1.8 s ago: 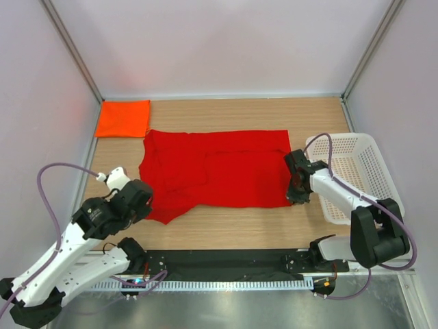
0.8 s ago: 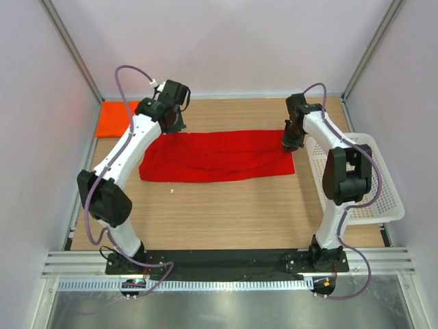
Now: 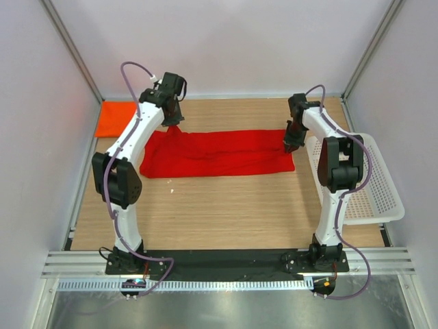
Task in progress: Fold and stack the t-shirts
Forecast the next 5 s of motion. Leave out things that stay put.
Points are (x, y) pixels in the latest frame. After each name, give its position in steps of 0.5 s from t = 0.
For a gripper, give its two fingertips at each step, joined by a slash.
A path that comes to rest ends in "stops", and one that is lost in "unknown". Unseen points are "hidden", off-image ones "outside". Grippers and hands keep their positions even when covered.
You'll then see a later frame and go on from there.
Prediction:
red t-shirt: (217, 153) (217, 153) (217, 152) (217, 152) (217, 152) (217, 152) (217, 152) (218, 155) (221, 166) stops
robot's left gripper: (173, 124)/(173, 124) (170, 121)/(170, 121) (172, 117)/(172, 117) (174, 117)/(174, 117) (165, 119)/(176, 117) (159, 147)/(163, 146) (160, 163)/(164, 162) (151, 178)/(155, 177) (139, 206)/(144, 204) (144, 174)/(151, 170) (163, 172)/(169, 168)
robot's right gripper: (288, 152)/(289, 153) (285, 151)/(286, 151) (284, 146)/(286, 147) (284, 149)/(286, 149) (282, 146)/(290, 148) (283, 152)/(294, 155) (277, 154)/(288, 156) (277, 163)/(288, 164) (283, 188)/(294, 190) (280, 171)/(292, 173) (277, 166)/(290, 169)

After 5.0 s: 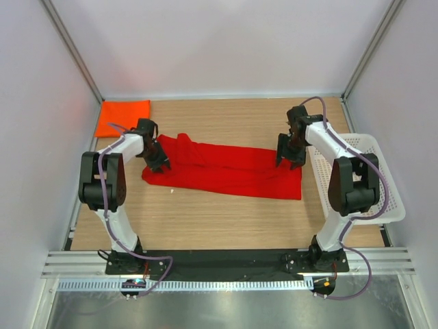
red t-shirt: (222, 169) (214, 171) (214, 171) (214, 171) (214, 171) (214, 171) (214, 173) (215, 174) (209, 175) stops
white plastic basket: (356, 179) (356, 179) (356, 179) (356, 179) (356, 179) (357, 179) (361, 179) (364, 180) stops
robot's left gripper: (163, 172)/(169, 168) (153, 178)/(159, 174) (157, 167)/(163, 163) (160, 171)/(166, 168) (160, 174)/(166, 170) (159, 174)/(164, 171) (157, 176)/(162, 173) (157, 176)/(161, 174) (148, 182)/(151, 179) (146, 172)/(152, 167) (153, 178)/(158, 174)
robot's right gripper: (277, 166)/(290, 169) (282, 169)/(294, 170) (283, 172)/(289, 173) (287, 185)/(294, 186) (286, 193)/(293, 195) (289, 198)/(292, 199) (291, 200)/(291, 200) (292, 205)/(293, 206) (285, 178)/(293, 180) (278, 177)/(286, 179) (280, 186)/(282, 187)

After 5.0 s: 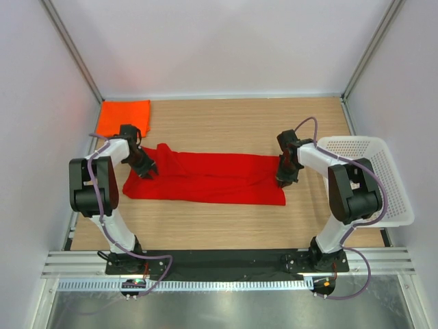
robot's left gripper: (153, 178)/(157, 174) (153, 178)/(157, 175) (152, 177)/(158, 172) (152, 170)/(158, 164) (156, 174)/(162, 169) (157, 175)/(162, 172) (159, 173)/(160, 172) (160, 172)/(161, 171) (159, 169)/(162, 167) (158, 172)/(161, 170) (160, 172)/(160, 172)
robot's right gripper: (281, 186)/(282, 186) (288, 190)/(289, 190) (285, 179)/(292, 181) (282, 178)/(285, 179) (283, 159)/(288, 160) (283, 161)/(285, 161) (283, 162)/(285, 163) stops

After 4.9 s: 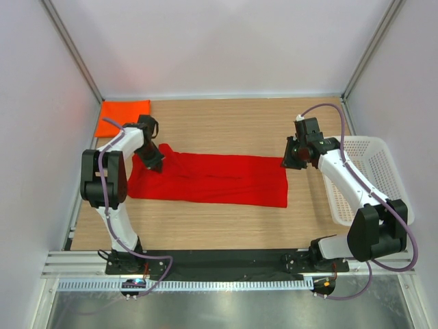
red t-shirt: (207, 178) (207, 178) (207, 178) (207, 178) (207, 177) (208, 177) (209, 177) (217, 178) (230, 177) (226, 166) (221, 167)
robot's left gripper: (160, 172)/(160, 172) (159, 166)/(159, 166) (160, 184)/(160, 184) (154, 188)/(165, 182) (154, 172)/(159, 169) (150, 168)/(162, 163) (155, 170)/(165, 162) (163, 169)/(173, 165) (181, 152)/(192, 150) (214, 124)/(223, 120) (213, 127)/(222, 122)
robot's right gripper: (282, 165)/(285, 166) (277, 169)/(279, 170) (272, 175)/(274, 176) (268, 178)/(271, 179) (268, 180)/(272, 181) (256, 172)/(269, 171) (251, 172)/(269, 167) (256, 181)/(274, 176) (259, 200)/(279, 200) (228, 210)/(248, 213) (212, 209)/(233, 209)

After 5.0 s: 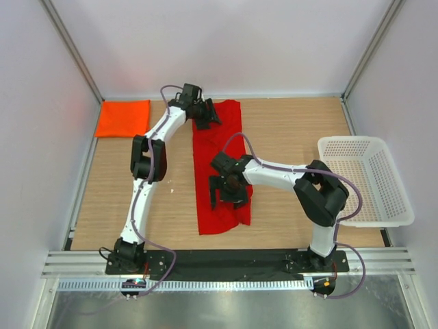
robot's left gripper: (212, 128)/(221, 123) (195, 126)/(206, 122) (172, 185)/(184, 179) (172, 220)/(183, 212) (182, 219)/(190, 213) (187, 227)/(195, 221) (194, 226)/(199, 222) (187, 226)/(187, 226) (186, 231)/(186, 231) (189, 231)/(189, 231) (190, 223)/(190, 222)
robot's right gripper: (213, 208)/(234, 208) (230, 209)/(249, 208) (216, 190)/(235, 186) (207, 180)/(225, 176) (233, 182)/(247, 181) (247, 213)/(257, 215) (246, 215)/(254, 217) (250, 219)/(250, 219) (252, 229)/(252, 229) (252, 230)/(252, 230) (249, 220)/(249, 220)

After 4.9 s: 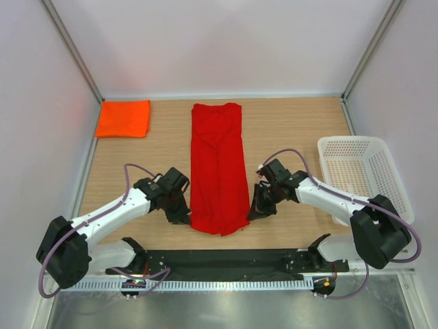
red t-shirt: (218, 169) (220, 173) (220, 175) (220, 169) (218, 158) (218, 149) (218, 144) stops
robot's left gripper: (190, 222)/(190, 222) (185, 235)/(186, 234) (183, 227)/(194, 222) (190, 226)/(198, 224) (197, 215)/(197, 215) (194, 163)/(194, 163) (198, 150)/(199, 150) (190, 146)/(196, 142) (172, 171)/(178, 167) (172, 184)/(177, 180) (174, 184)/(179, 180)
robot's right gripper: (248, 219)/(248, 219) (253, 230)/(253, 230) (249, 223)/(257, 224) (246, 222)/(253, 223) (246, 217)/(246, 217) (237, 165)/(237, 165) (235, 152)/(235, 152) (238, 146)/(244, 148) (216, 175)/(224, 175) (219, 170)/(228, 170) (216, 165)/(226, 165)

